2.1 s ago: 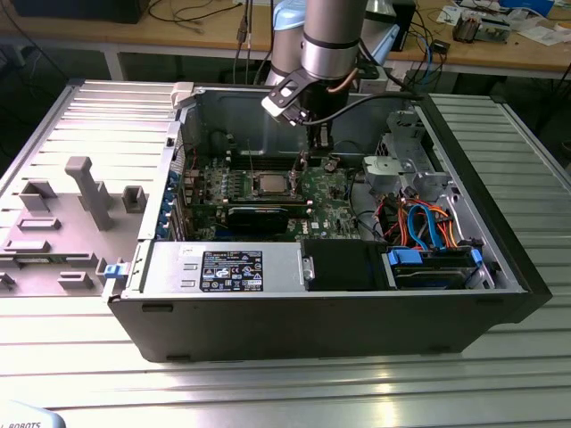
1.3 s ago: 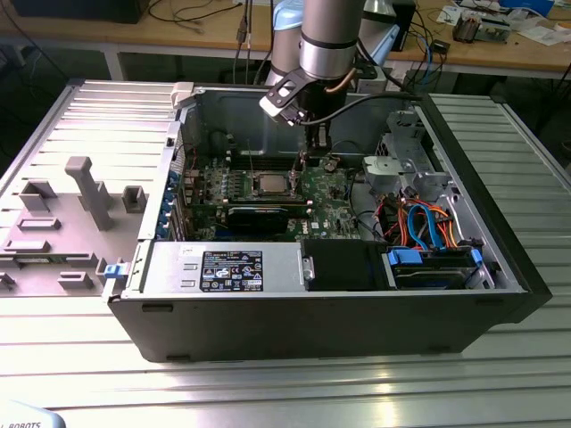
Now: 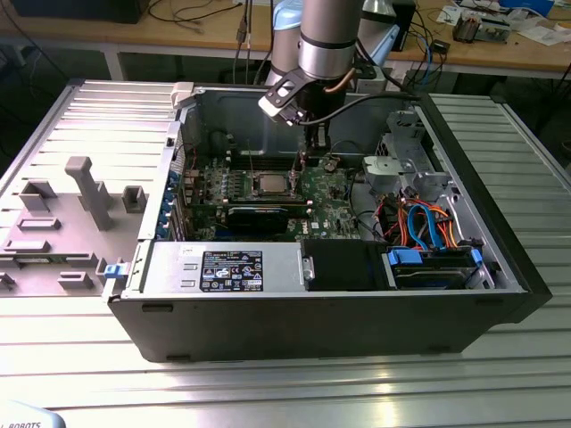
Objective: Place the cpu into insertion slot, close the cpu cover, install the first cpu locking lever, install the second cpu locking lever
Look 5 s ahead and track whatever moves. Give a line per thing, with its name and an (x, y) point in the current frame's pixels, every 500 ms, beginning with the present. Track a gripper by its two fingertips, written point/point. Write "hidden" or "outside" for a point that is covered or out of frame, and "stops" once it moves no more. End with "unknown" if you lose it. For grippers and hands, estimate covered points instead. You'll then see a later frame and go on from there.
metal CPU socket cover: (297, 170) (295, 170) (294, 170) (291, 170) (289, 171) (287, 171) (284, 173) (282, 174) (280, 175) (278, 176) (276, 177)
gripper: (311, 165)/(311, 164) (308, 165)/(307, 164) (303, 165)/(303, 164) (299, 165)/(299, 164) (295, 165)/(295, 164) (292, 165)/(292, 165) (288, 166)/(287, 165) (283, 166)/(282, 165) (279, 167)/(279, 166) (275, 167)/(275, 166) (271, 168)/(271, 167)

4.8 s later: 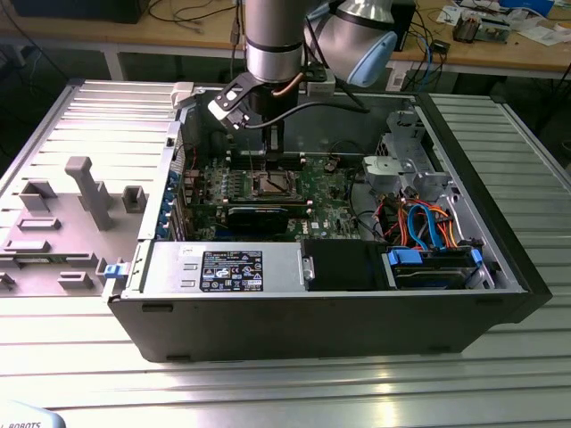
gripper: (272, 167)/(272, 167) (269, 168)/(269, 167) (266, 168)/(266, 167) (265, 168)/(265, 167) (265, 168)/(265, 167) (265, 168)/(265, 168) (262, 169)/(262, 168) (261, 173)/(261, 172) stops

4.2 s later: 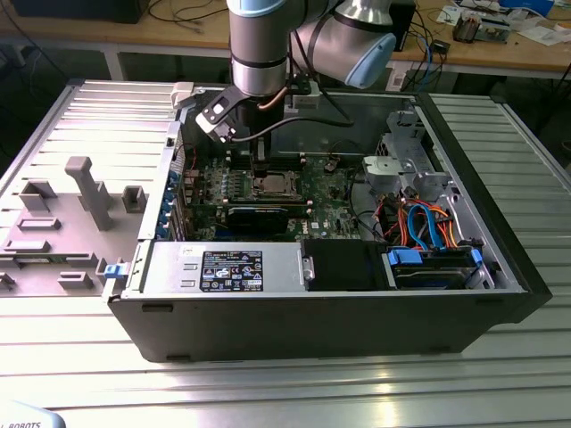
gripper: (261, 176)/(261, 175) (261, 176)/(261, 175) (261, 176)/(261, 175) (259, 179)/(259, 178) (258, 182)/(258, 181) (258, 183)/(258, 182) (258, 183)/(258, 182) (258, 183)/(258, 182) (258, 181)/(258, 180) (263, 181)/(263, 180) (273, 181)/(273, 180)

